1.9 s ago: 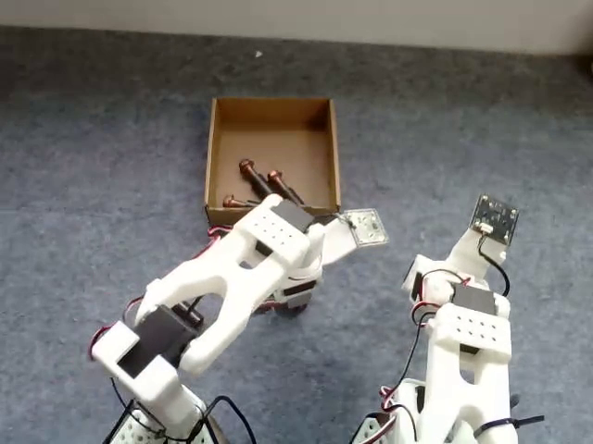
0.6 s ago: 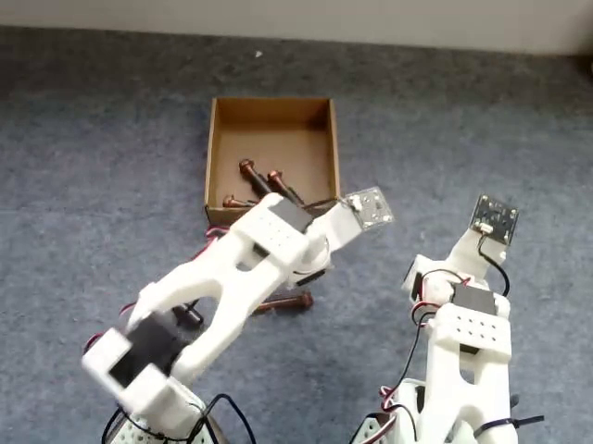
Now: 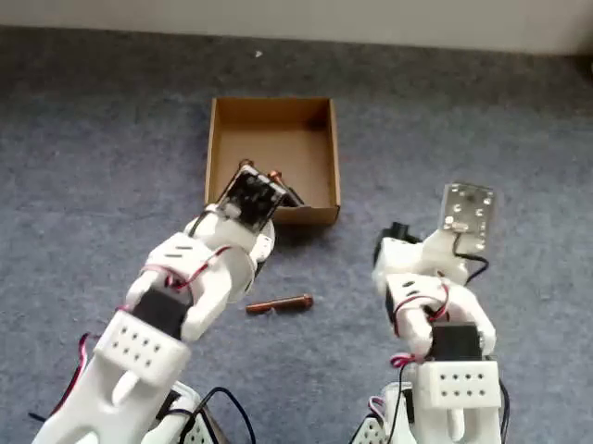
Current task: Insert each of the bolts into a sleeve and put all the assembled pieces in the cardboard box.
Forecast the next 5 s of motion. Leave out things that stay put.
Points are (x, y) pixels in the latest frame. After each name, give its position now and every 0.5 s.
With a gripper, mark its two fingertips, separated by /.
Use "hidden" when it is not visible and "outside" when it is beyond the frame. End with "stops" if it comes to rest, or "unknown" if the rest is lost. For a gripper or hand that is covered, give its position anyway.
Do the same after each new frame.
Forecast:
copper bolt: hidden hidden (217, 213) (235, 224) (242, 227) (245, 226) (248, 226) (251, 226) (255, 210) (257, 202) (269, 197)
black sleeve: (397, 235) (328, 251) (273, 263) (273, 259) (266, 260) (262, 261) (264, 261) (265, 260) (273, 252) (280, 246) (290, 240)
left gripper: (245, 222)/(258, 228) (218, 208)/(235, 210) (201, 199)/(222, 198) (220, 210)/(243, 212) (226, 214)/(249, 218) (228, 213)/(251, 217) (230, 211)/(254, 216) (233, 210)/(257, 215) (235, 208)/(264, 214) stops
right gripper: (385, 231)/(408, 236) (315, 249)/(337, 246) (258, 263)/(281, 253) (257, 259)/(279, 246) (251, 263)/(270, 244) (248, 267)/(265, 244) (250, 266)/(266, 243) (251, 265)/(268, 242) (260, 259)/(278, 235) (266, 251)/(286, 229) (275, 241)/(296, 223)

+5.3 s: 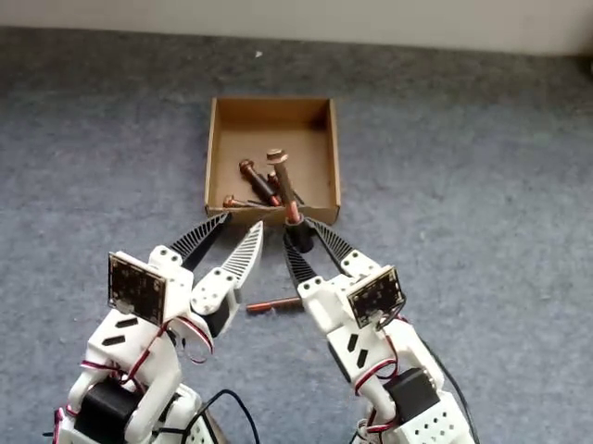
copper bolt: (284, 187) (259, 207) (248, 223) (248, 225) (245, 208) (215, 236) (227, 241) (258, 263) (290, 239) (325, 216) (325, 223)
black sleeve: (299, 235) (285, 254) (280, 266) (281, 267) (283, 256) (256, 277) (250, 277) (258, 265) (290, 240) (324, 216) (324, 221)
left gripper: (230, 213)/(262, 221) (208, 183)/(222, 186) (194, 175)/(204, 175) (178, 171)/(187, 170) (168, 167)/(177, 166) (180, 168)/(187, 167) (198, 171)/(203, 172) (209, 176)/(214, 177) (208, 177)/(212, 178) (190, 174)/(195, 175) (128, 217)/(133, 216)
right gripper: (285, 234)/(307, 218) (270, 253)/(290, 238) (264, 265)/(285, 250) (264, 265)/(285, 250) (265, 254)/(286, 236) (238, 277)/(259, 258) (233, 278)/(255, 258) (241, 265)/(262, 244) (272, 237)/(297, 218) (309, 215)/(335, 201) (309, 218)/(335, 207)

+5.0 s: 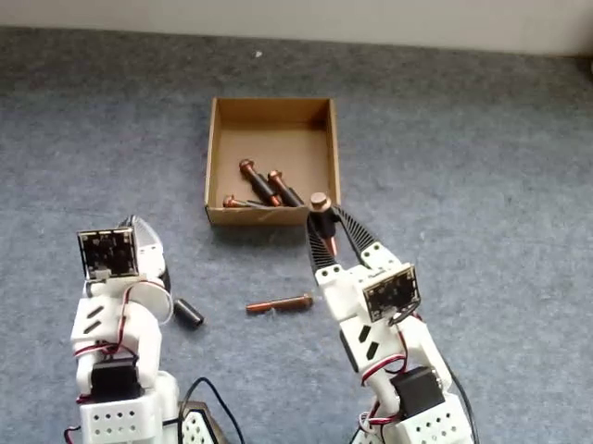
copper bolt: (325, 223) (331, 233) (309, 178) (291, 174) hidden hidden hidden (322, 177) stops
black sleeve: (324, 221) (330, 232) (307, 174) (287, 169) hidden hidden hidden (322, 168) stops
left gripper: (128, 217)/(133, 216) (126, 241)/(132, 241) (126, 241)/(132, 241) (126, 241)/(132, 241) (128, 242)/(134, 242) (115, 245)/(122, 244) (92, 248)/(99, 245) (74, 250)/(81, 246) stops
right gripper: (309, 218)/(335, 207) (313, 227)/(339, 216) (294, 178)/(317, 168) (278, 176)/(299, 167) (273, 170)/(304, 159) (260, 195)/(293, 181) (240, 242)/(267, 223) (221, 284)/(243, 260) (207, 302)/(226, 277) (192, 320)/(208, 294) (184, 319)/(199, 299)

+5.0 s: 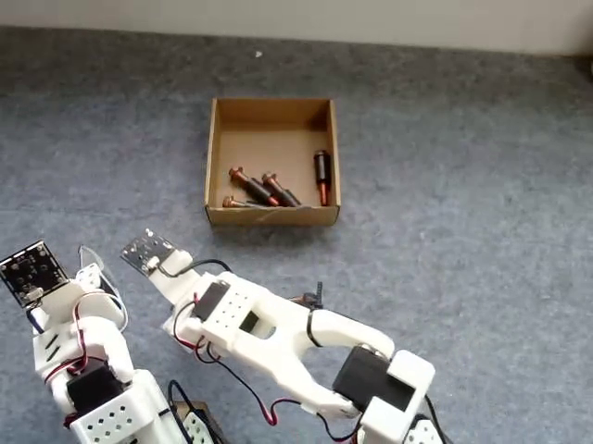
black sleeve: hidden hidden (240, 273) (308, 268) (372, 249) (399, 242) (420, 237) (432, 234) stops
left gripper: (74, 250)/(81, 246) (74, 250)/(81, 246) (74, 250)/(81, 246) (74, 250)/(81, 246) (82, 243)/(114, 235) (121, 235)/(161, 233) (172, 243)/(213, 253) (220, 255)/(254, 273) (261, 271)/(279, 295) (276, 287)/(286, 308) (280, 294)/(286, 307)
right gripper: (184, 319)/(199, 299) (186, 317)/(196, 302) (229, 286)/(245, 270) (298, 276)/(321, 264) (359, 250)/(383, 250) (386, 239)/(410, 245) (407, 234)/(430, 243) (420, 229)/(442, 241) stops

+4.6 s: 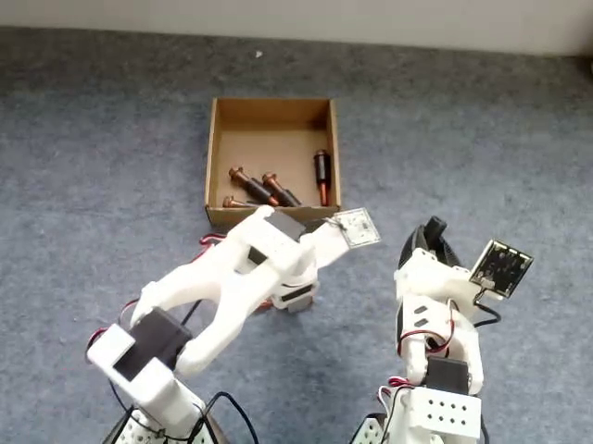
copper bolt: (280, 303) hidden hidden hidden (227, 228) (214, 218) (206, 212) (216, 217) (234, 230) (258, 242) (274, 248)
black sleeve: (432, 232) (432, 232) (432, 232) (415, 231) (340, 226) (291, 230) (256, 252) (246, 263) (253, 255) (260, 251) (273, 249)
left gripper: (277, 290)/(286, 310) (281, 295)/(285, 306) (275, 263)/(284, 272) (241, 235)/(256, 241) (215, 212)/(237, 215) (199, 205)/(221, 203) (185, 200)/(210, 196) (190, 206)/(217, 200) (211, 217)/(237, 214) (242, 228)/(267, 232) (244, 228)/(283, 246)
right gripper: (420, 227)/(443, 239) (420, 227)/(443, 239) (420, 227)/(443, 239) (403, 226)/(427, 236) (327, 225)/(351, 225) (278, 234)/(301, 221) (242, 259)/(265, 239) (232, 270)/(254, 251) (241, 264)/(261, 241) (251, 260)/(272, 238) (261, 253)/(284, 230)

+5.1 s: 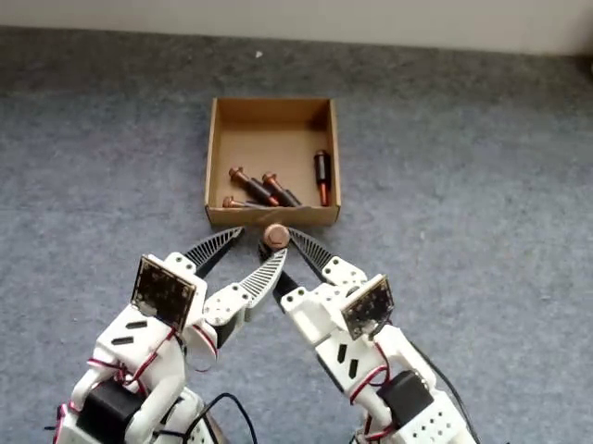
copper bolt: (277, 250) (324, 227) (345, 226) (340, 212) (315, 167) (300, 169) (294, 177) (292, 181) stops
black sleeve: (276, 249) (324, 225) (345, 224) (339, 211) (314, 170) (299, 169) (295, 178) (294, 183) stops
left gripper: (244, 228)/(286, 249) (236, 233)/(264, 248) (208, 245)/(213, 247) (177, 264)/(183, 265) (170, 269)/(176, 270) stops
right gripper: (263, 252)/(286, 228) (309, 223)/(338, 213) (331, 218)/(360, 214) (325, 205)/(354, 201) (298, 166)/(327, 159) (285, 168)/(310, 163) (283, 163)/(311, 159) (296, 180)/(327, 175) (318, 222)/(347, 213) (350, 238)/(375, 232) (359, 262)/(367, 261)

